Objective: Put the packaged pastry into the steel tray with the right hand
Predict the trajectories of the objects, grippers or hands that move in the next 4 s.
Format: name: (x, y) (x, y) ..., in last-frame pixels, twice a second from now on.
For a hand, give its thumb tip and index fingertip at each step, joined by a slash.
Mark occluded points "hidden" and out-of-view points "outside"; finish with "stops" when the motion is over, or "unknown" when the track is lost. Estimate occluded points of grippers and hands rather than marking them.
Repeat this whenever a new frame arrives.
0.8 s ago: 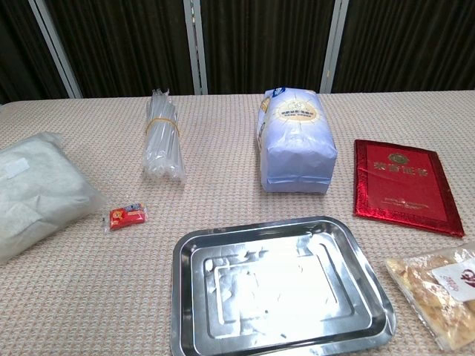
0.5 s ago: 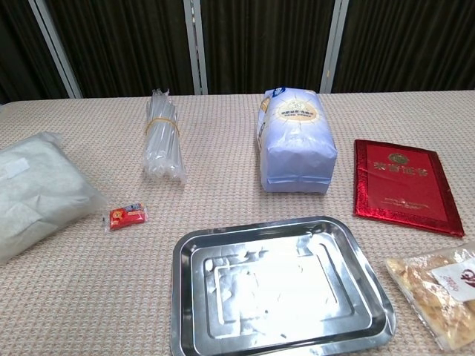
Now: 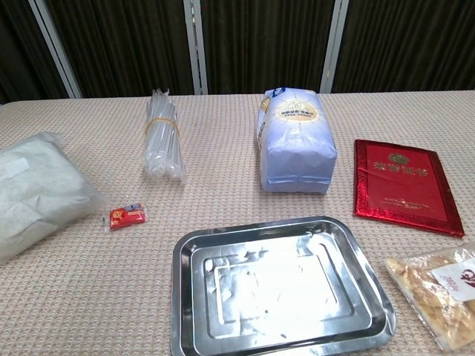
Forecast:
packaged pastry in clear bag: (448, 294) (448, 294) (448, 294) (448, 294) (462, 309) (432, 277) (321, 258) (254, 283) (239, 305)
right robot hand: outside outside (474, 248)/(441, 162) (474, 311)/(399, 233) (474, 317)/(419, 280) (456, 289)/(410, 248) (347, 261)/(303, 220) (298, 251)/(231, 179) (346, 220)/(282, 133)

